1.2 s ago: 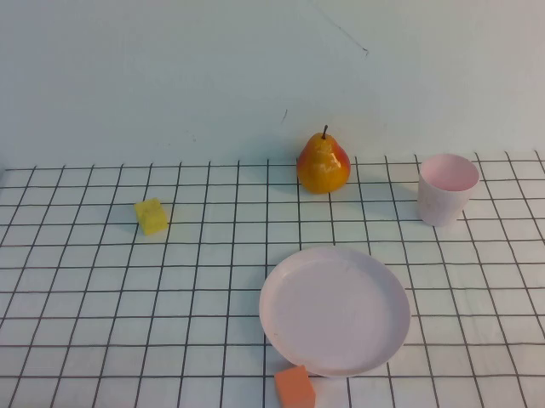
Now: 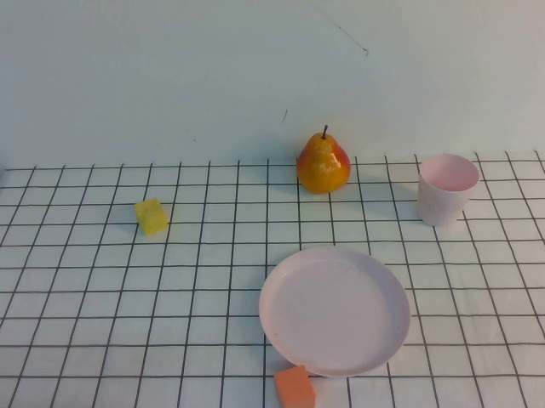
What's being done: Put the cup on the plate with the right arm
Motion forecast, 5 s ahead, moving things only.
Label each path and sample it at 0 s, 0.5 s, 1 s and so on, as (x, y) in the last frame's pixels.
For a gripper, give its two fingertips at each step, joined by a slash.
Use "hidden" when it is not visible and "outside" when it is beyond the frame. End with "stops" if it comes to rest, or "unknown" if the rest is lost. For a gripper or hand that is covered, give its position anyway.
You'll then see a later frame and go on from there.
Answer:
pink cup: (446, 189) (446, 189) (446, 189) (446, 189) (447, 189) (438, 186) (383, 186) (347, 281) (340, 286) stops
black robot gripper: outside outside outside (499, 127)/(494, 115) (457, 169)/(450, 158) (449, 179)/(442, 168) (394, 177)/(385, 166) (357, 267)/(344, 258) (354, 274)/(337, 263) (347, 248)/(331, 238) outside

